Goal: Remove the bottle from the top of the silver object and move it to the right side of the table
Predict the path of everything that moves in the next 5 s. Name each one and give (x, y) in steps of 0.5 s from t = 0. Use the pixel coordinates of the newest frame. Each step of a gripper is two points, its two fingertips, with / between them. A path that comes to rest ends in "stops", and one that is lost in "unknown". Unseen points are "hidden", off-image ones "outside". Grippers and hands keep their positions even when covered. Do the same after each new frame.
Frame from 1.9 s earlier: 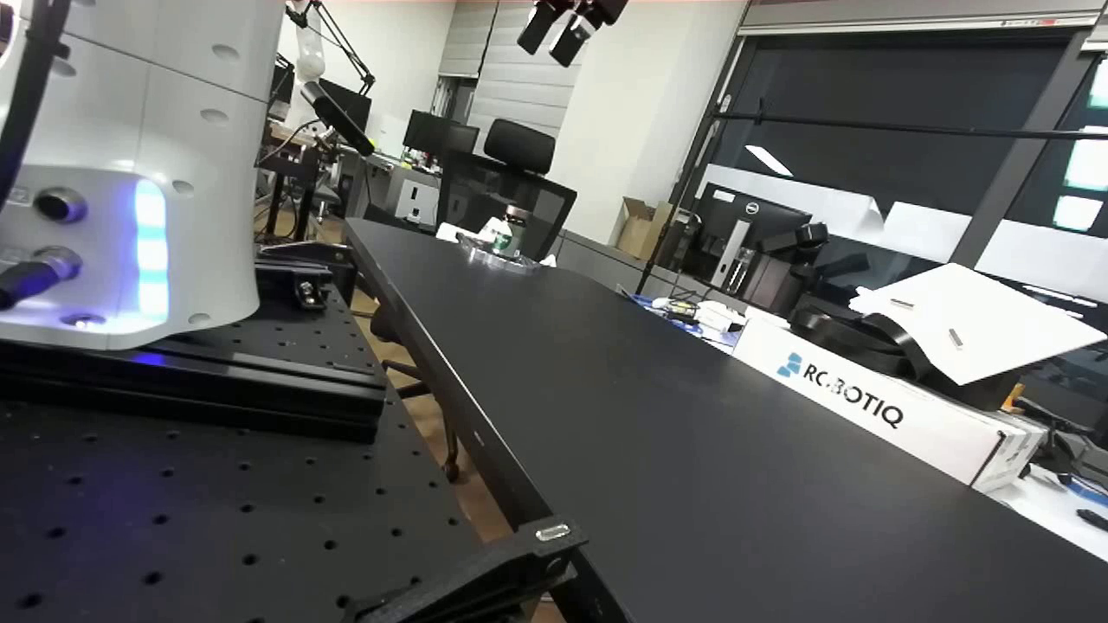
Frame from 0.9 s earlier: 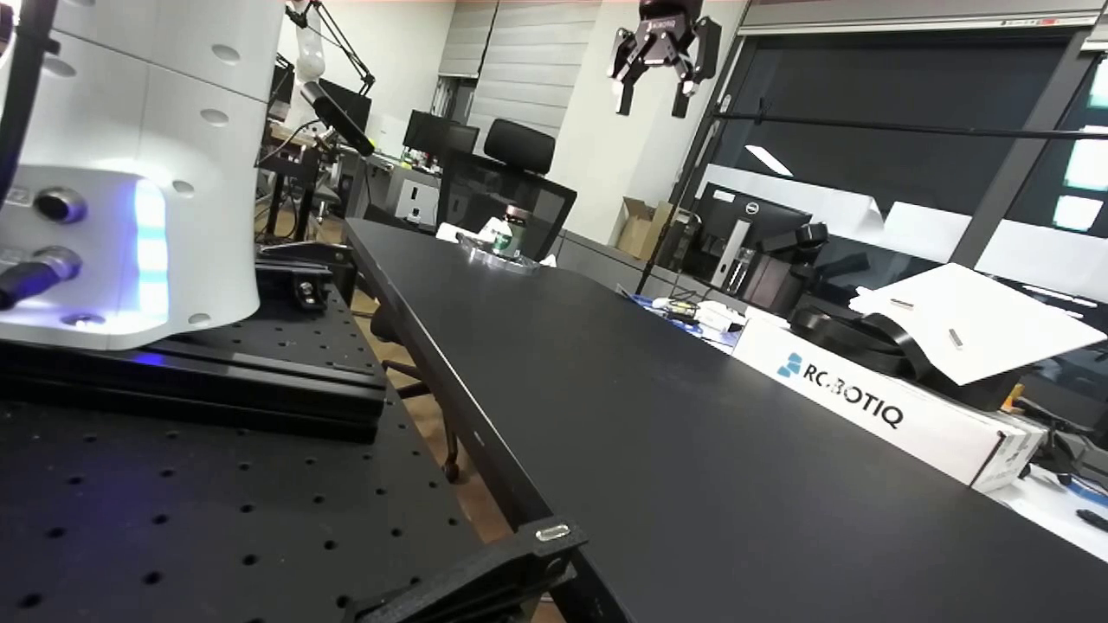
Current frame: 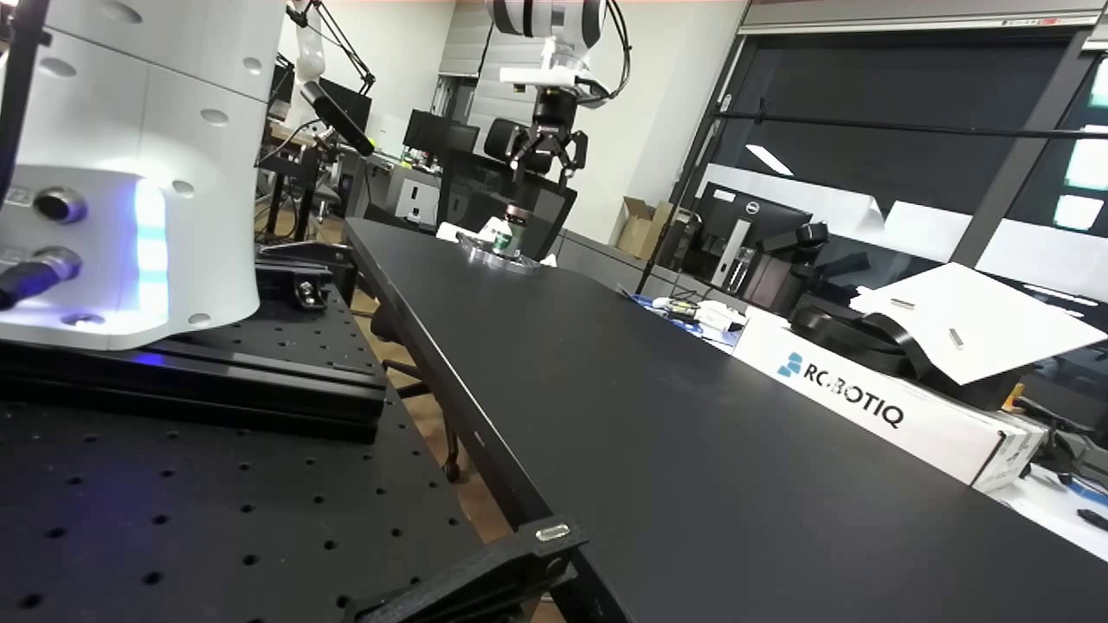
small green-labelled bottle: (509, 234) (509, 234) (509, 234) (509, 234) (509, 234) (509, 234) (509, 234) (509, 234) (512, 234) (528, 226) (570, 215)
gripper: (560, 190)/(521, 184) (553, 195)/(514, 186) (554, 196)/(516, 187) (564, 204)/(527, 195) (543, 196)/(507, 185) (536, 203)/(500, 193) (538, 209)/(502, 200) (538, 213)/(503, 204) (531, 217)/(508, 210) (545, 211)/(522, 205) (585, 195)/(562, 191)

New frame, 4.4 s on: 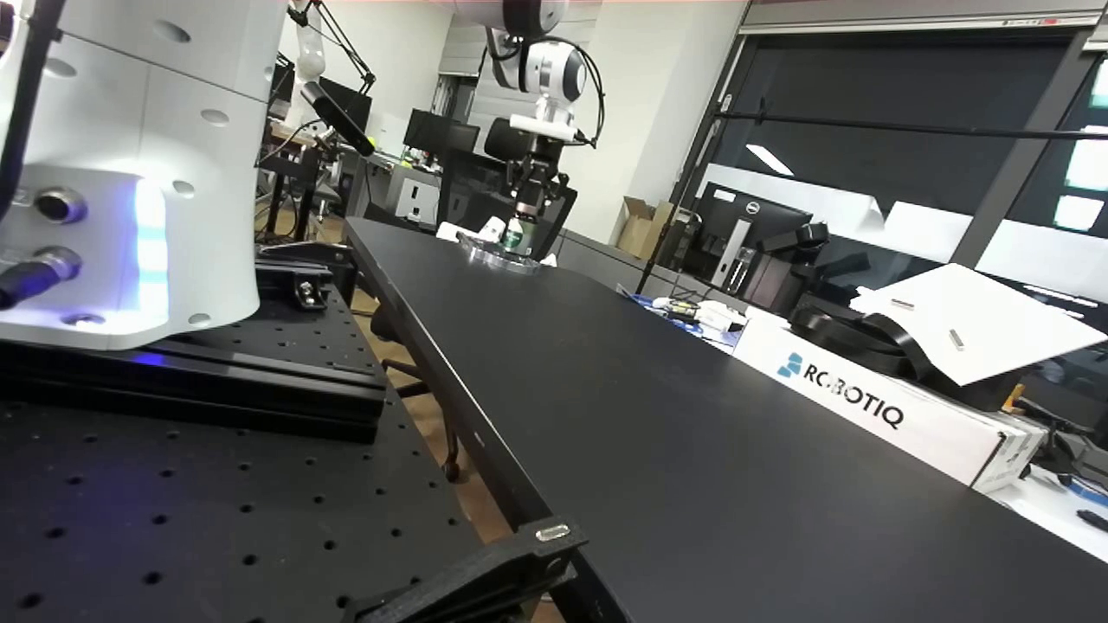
small green-labelled bottle: (521, 230) (557, 212) (623, 227) (677, 249) (689, 260) (692, 266) (700, 287) (708, 310) (715, 329) stops
gripper: (540, 215)/(517, 208) (575, 196)/(552, 191) (639, 209)/(615, 206) (696, 231)/(670, 228) (710, 242)/(682, 239) (712, 248)/(684, 243) (726, 267)/(698, 260) (735, 298)/(707, 289) (746, 311)/(708, 299) (761, 291)/(715, 278) (773, 254)/(727, 243)

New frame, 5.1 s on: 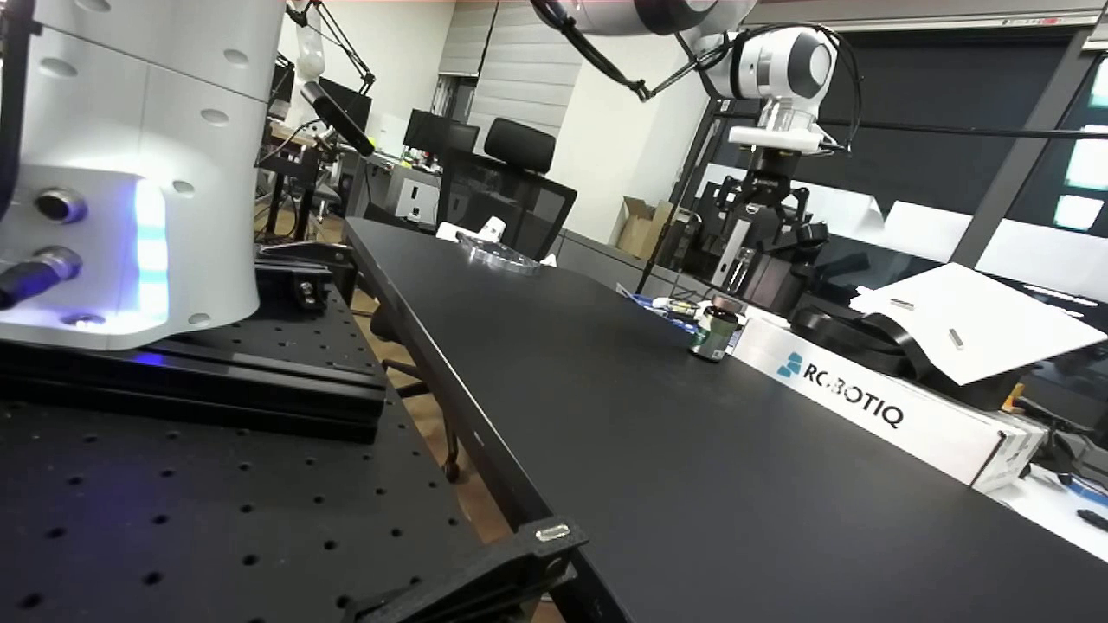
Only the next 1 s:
gripper: (773, 245)/(726, 234) (765, 208)/(717, 199) (758, 171)/(710, 165)

